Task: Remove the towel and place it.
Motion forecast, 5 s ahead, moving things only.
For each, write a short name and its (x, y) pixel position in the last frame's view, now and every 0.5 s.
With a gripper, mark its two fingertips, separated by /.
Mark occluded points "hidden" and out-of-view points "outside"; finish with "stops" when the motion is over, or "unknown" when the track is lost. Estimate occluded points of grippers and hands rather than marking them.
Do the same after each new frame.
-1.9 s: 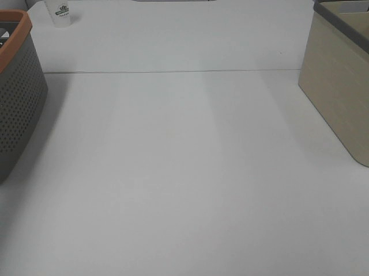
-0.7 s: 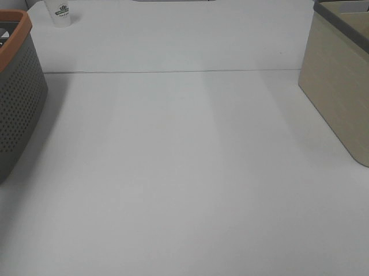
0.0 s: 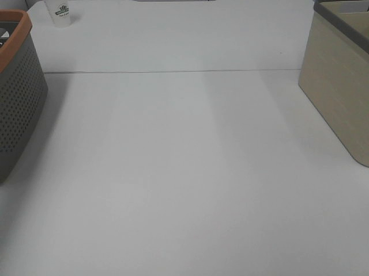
dark gray towel: hidden (2, 30) (9, 28) (20, 26) (56, 29) (142, 47) (154, 62) (177, 65) (174, 75) (176, 76) (177, 77)
right gripper: outside outside outside outside outside outside outside outside (274, 79)/(302, 57) (235, 98)/(258, 77) (195, 117)/(214, 97)

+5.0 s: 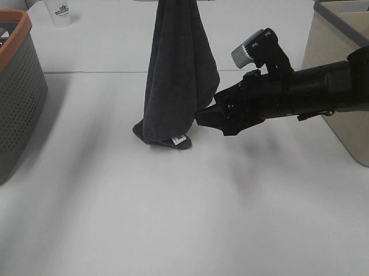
dark gray towel: (177, 77) (176, 78) (175, 79) (175, 79) (179, 76) (189, 63) (197, 49) (189, 47) (180, 42) (190, 50) (192, 71)
left gripper: outside outside outside outside outside outside outside outside outside (119, 11)/(118, 7) (110, 50)/(109, 46)
right gripper: (195, 117)/(214, 97) (183, 112)/(200, 94) (177, 122)/(197, 103) (178, 127)/(193, 112) (194, 112)/(197, 109) (236, 71)/(238, 67) (269, 30)/(271, 26) outside outside (250, 5)/(253, 2) (261, 56)/(263, 53)

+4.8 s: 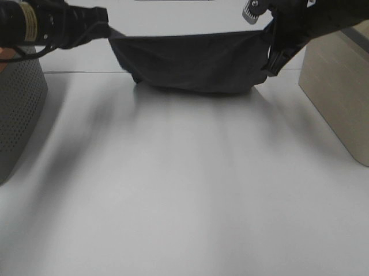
dark gray towel: (194, 62) (190, 85) (187, 108) (184, 127) (184, 131) (184, 135) stops
left gripper: (111, 34)/(110, 30) (109, 73)/(108, 69) (107, 112)/(107, 107) (106, 143)/(105, 138) outside outside outside outside outside outside outside
right gripper: (262, 37)/(264, 34) (259, 85)/(262, 82) (257, 133)/(260, 130) (255, 171)/(258, 168) outside outside outside outside outside outside outside

